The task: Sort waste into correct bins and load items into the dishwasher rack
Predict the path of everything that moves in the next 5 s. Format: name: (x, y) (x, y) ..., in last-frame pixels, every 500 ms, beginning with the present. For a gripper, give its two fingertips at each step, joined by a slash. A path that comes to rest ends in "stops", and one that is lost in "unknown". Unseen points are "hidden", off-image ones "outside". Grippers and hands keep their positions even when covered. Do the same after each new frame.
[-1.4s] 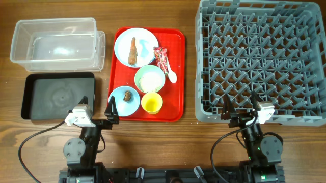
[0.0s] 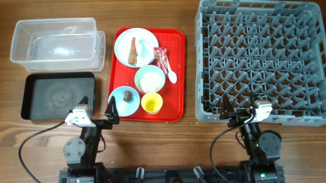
carrot: (132, 51) (132, 51) (132, 51) (132, 51) (132, 51) (132, 51) (132, 51) (105, 61) (72, 73) (46, 85) (50, 97)
robot's left gripper: (87, 97)/(112, 97) (87, 97)/(112, 97) (87, 97)/(112, 97) (87, 97)/(112, 97) (87, 94)/(113, 95) (87, 33)/(115, 31) (115, 49)/(133, 45) (126, 54)/(137, 54) (126, 41)/(129, 40) (45, 96)/(45, 93) (61, 90)/(71, 71)
robot's right gripper: (225, 95)/(250, 92) (225, 95)/(250, 92) (225, 95)/(250, 92) (225, 95)/(250, 92) (228, 92)/(255, 88) (234, 70)/(266, 64) (214, 62)/(237, 62) stops

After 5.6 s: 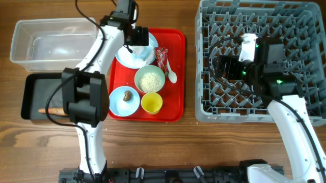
crumpled white tissue: (138, 47) hidden hidden (82, 47) stops
twisted white tissue: (145, 58) (145, 58) (145, 58) (145, 58) (145, 58) (145, 58) hidden (69, 53) stops
robot's left gripper: (124, 39)/(146, 39) (141, 48)/(141, 48) (79, 26)/(79, 26) (65, 41)/(87, 30) (129, 52)/(150, 51) (140, 57)/(150, 56) (88, 19)/(88, 19) (92, 36)/(115, 25) (150, 58)/(167, 58) (158, 55)/(160, 55) (159, 52)/(159, 52)

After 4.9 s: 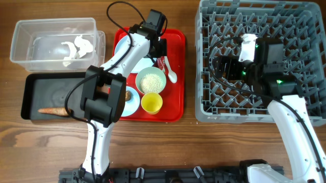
red wrapper: (160, 59) (156, 52) (83, 50) (65, 50) stops
green bowl: (151, 81) (151, 81) (151, 81) (151, 81) (151, 81) (151, 81) (152, 79) (153, 72) (68, 79) (65, 84) (63, 72)
white rice: (151, 83) (151, 83) (151, 83) (151, 83) (151, 83) (151, 83) (152, 82) (152, 75) (64, 82) (63, 93) (70, 96)
robot's left gripper: (159, 53)/(160, 53) (159, 49)/(159, 49) (50, 34)/(58, 26) (118, 46)/(141, 39) (150, 61)/(171, 59) (153, 71)/(171, 71) (169, 79)/(169, 79) (166, 68)/(166, 68) (77, 65)/(77, 65) (61, 77)/(61, 77) (51, 65)/(51, 65)

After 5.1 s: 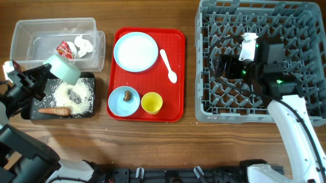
green bowl: (63, 69) (68, 74) hidden (161, 77) stops
light blue bowl: (124, 101) (124, 101) (124, 101) (124, 101) (123, 99) (107, 88) (78, 72) (67, 65) (130, 81) (124, 91) (124, 91)
brown food scrap: (127, 96) (127, 96) hidden (127, 96) (128, 95) (112, 90) (74, 82) (67, 87) hidden hidden (67, 87)
robot's left gripper: (50, 65)/(50, 65) (54, 75)/(54, 75) (155, 55)/(155, 55) (155, 77)/(169, 82) (130, 90)/(139, 89) (135, 84)/(135, 84) (68, 65)/(68, 65) (55, 62)/(55, 62) (134, 75)/(135, 75) (133, 86)/(144, 84) (141, 98)/(152, 98)

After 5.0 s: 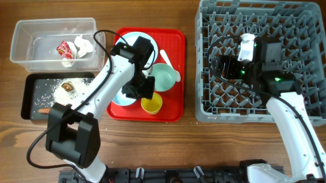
yellow cup: (152, 103) (151, 82) (151, 61) (154, 49) (163, 50) (195, 52) (234, 85) (230, 96) stops
robot's left gripper: (141, 98)/(152, 98) (147, 101)/(147, 101) (141, 51)/(141, 51) (156, 57)/(156, 57) (158, 59)/(157, 55) (149, 61)/(156, 57) (124, 65)/(137, 61) (121, 65)/(134, 61) (120, 65)/(134, 61) (89, 63)/(109, 53) (89, 63)/(110, 53)
robot's right gripper: (212, 61)/(236, 61) (212, 61)/(236, 62) (177, 50)/(191, 39) (161, 59)/(166, 42) (162, 60)/(164, 49) (196, 48)/(205, 49) (231, 79)/(248, 82) (223, 95)/(242, 98) (211, 58)/(231, 61) (167, 76)/(178, 77) (171, 83)/(172, 83)

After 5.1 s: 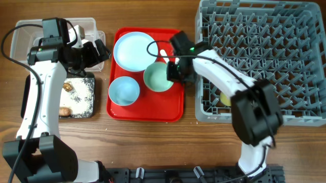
green bowl: (158, 77) (197, 64) (235, 52) (248, 48) (243, 49) (240, 51) hidden (224, 70) stops
light blue bowl: (124, 91) (124, 91) (124, 91) (124, 91) (124, 91) (124, 91) (124, 91) (126, 89) (133, 78) (206, 26) (254, 15)
robot's right gripper: (173, 79)/(174, 79) (255, 44)/(256, 44) (257, 45)/(257, 45) (255, 42)/(255, 42) (256, 45)/(256, 45) (228, 55)/(236, 45) (175, 54)/(197, 38) (135, 81)/(146, 81) (145, 84)/(145, 84) (255, 16)/(255, 16) (255, 14)/(255, 14)

